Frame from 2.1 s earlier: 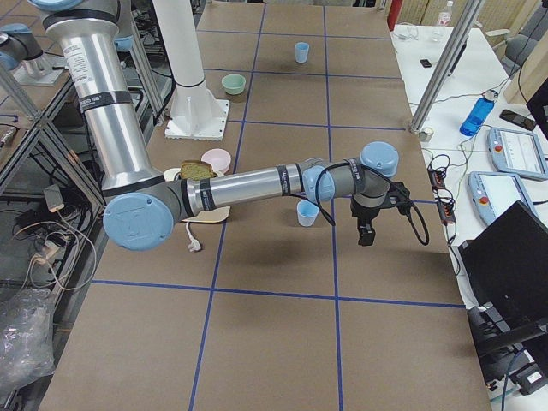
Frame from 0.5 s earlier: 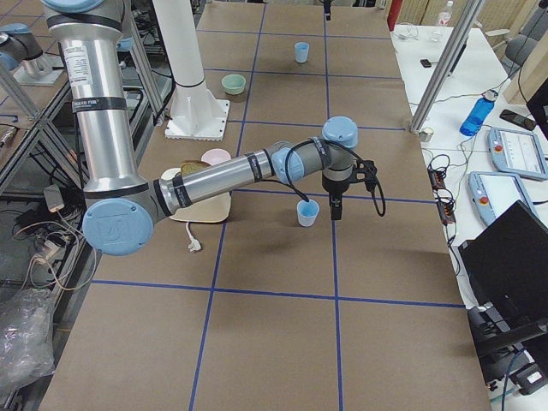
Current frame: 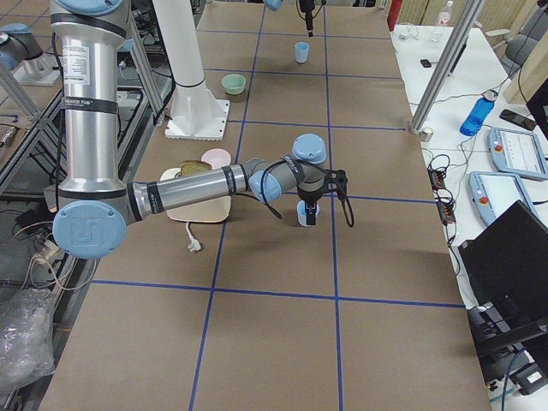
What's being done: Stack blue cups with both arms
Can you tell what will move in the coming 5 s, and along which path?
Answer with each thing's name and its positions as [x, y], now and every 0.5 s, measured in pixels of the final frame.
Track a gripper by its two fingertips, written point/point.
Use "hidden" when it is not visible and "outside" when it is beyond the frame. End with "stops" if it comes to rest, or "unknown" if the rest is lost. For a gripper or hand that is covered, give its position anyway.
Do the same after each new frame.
light blue cup: [301, 52] [301, 52] [301, 52] [302, 53] [302, 54] [303, 55] [304, 59] [303, 65] [299, 72] [298, 74] [297, 82]
robot's left gripper: [313, 29]/[312, 36] [307, 36]/[306, 44] [305, 39]/[303, 47] [303, 44]/[302, 50] [302, 48]/[302, 48] [305, 50]/[305, 50] [308, 50]/[308, 50] [302, 63]/[302, 63] [299, 67]/[299, 68] [299, 68]/[299, 68] [297, 76]/[297, 77]
robot's right gripper: [311, 199]/[312, 223] [308, 200]/[308, 223] [306, 203]/[306, 226] [306, 204]/[306, 227] [305, 206]/[305, 229] [309, 208]/[309, 231] [312, 206]/[313, 228] [310, 207]/[310, 229] [306, 211]/[306, 233] [305, 216]/[306, 231] [310, 216]/[310, 218]

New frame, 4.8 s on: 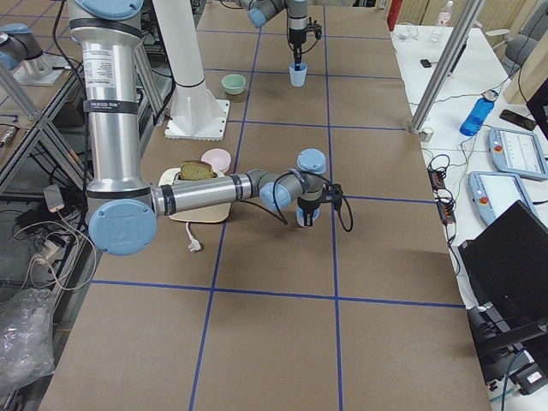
light blue cup: [307, 213] [313, 198] [321, 182] [330, 166] [330, 166] [330, 165] [330, 165] [331, 164] [334, 141] [326, 127] [315, 115]
light blue cup: [298, 74] [295, 92] [296, 102] [297, 112] [297, 114] stops
robot's left gripper: [298, 70]/[298, 70] [295, 87]/[295, 87] [295, 99]/[295, 100] [297, 106]/[297, 106] [298, 108]/[298, 108] [297, 110]/[297, 110] [297, 112]/[297, 112] [297, 106]/[298, 112] [313, 58]/[313, 66] [327, 14]/[323, 21] outside/[321, 3]
robot's right gripper: [307, 221]/[307, 225] [314, 204]/[314, 205] [328, 179]/[328, 180] [331, 171]/[331, 172] [331, 171]/[331, 172] [331, 170]/[331, 171] [331, 170]/[331, 171] [332, 169]/[332, 170] [335, 150]/[335, 150] [326, 123]/[326, 124] [310, 109]/[309, 109]

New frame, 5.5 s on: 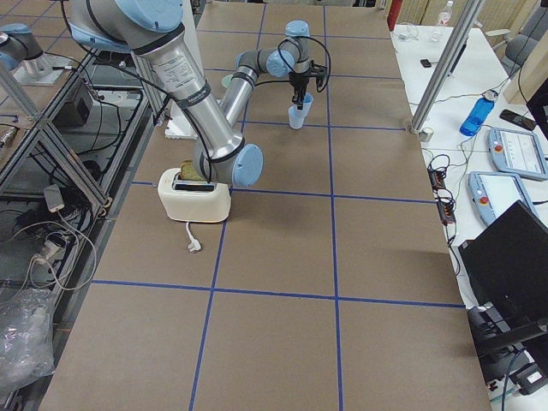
light blue cup: [304, 104] [303, 100] [302, 98] [301, 100] [299, 102] [298, 108] [297, 115] stops
robot's left gripper: outside outside outside outside/[318, 0] outside/[318, 1] outside/[318, 1] outside/[318, 1] outside outside outside outside
robot's right gripper: [300, 109]/[300, 110] [300, 104]/[300, 104] [300, 101]/[300, 102] [298, 104]/[298, 105] [297, 106]/[297, 107] [298, 107]/[297, 107] [307, 102]/[304, 110] [341, 116]/[340, 133] [356, 164]/[361, 186] [358, 208]/[364, 233] [362, 243]/[368, 270]

